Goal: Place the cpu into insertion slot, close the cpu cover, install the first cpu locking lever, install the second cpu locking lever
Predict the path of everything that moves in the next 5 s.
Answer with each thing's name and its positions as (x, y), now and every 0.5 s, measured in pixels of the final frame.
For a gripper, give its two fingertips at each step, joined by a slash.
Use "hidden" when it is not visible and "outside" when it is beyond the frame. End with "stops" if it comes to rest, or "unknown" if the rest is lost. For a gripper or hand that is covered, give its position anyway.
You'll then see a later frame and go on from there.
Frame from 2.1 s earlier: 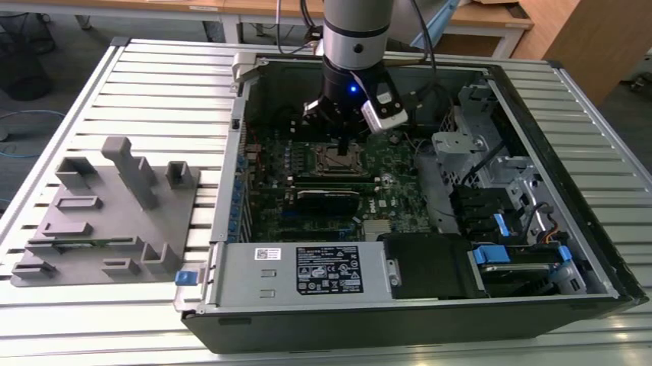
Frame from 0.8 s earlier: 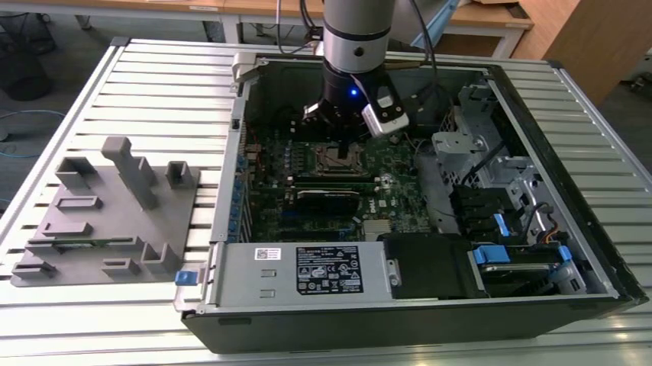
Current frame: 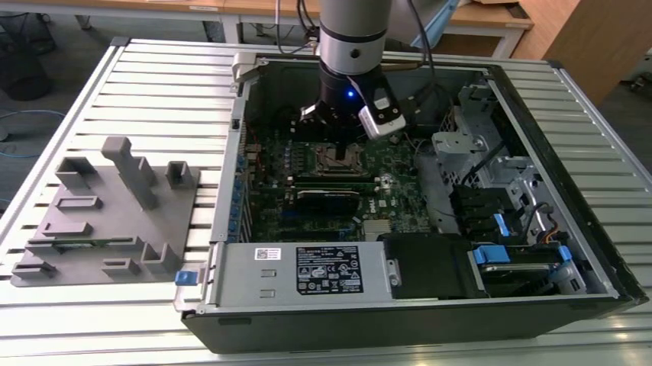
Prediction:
gripper: (341, 164)/(341, 164) (339, 165)/(339, 165) (337, 167)/(336, 167) (336, 167)/(335, 167) (336, 168)/(335, 168) (335, 168)/(335, 168) (332, 169)/(332, 169) (330, 171)/(330, 171) stops

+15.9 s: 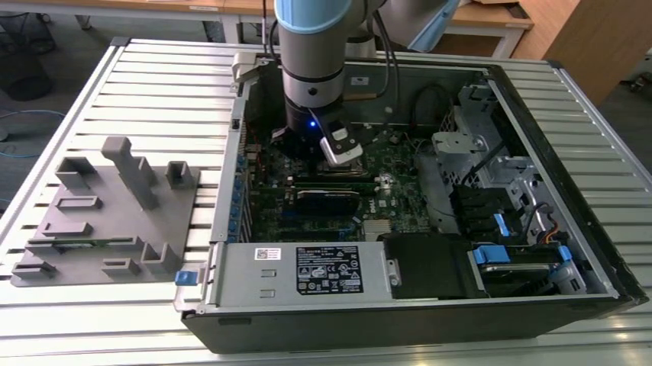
gripper: (315, 179)/(314, 179) (315, 176)/(315, 176) (315, 173)/(315, 173) (315, 170)/(315, 170) (315, 170)/(315, 170) (317, 170)/(317, 170) (325, 170)/(325, 170) (334, 170)/(334, 170) (341, 171)/(340, 171) (342, 168)/(341, 168) (341, 162)/(341, 162)

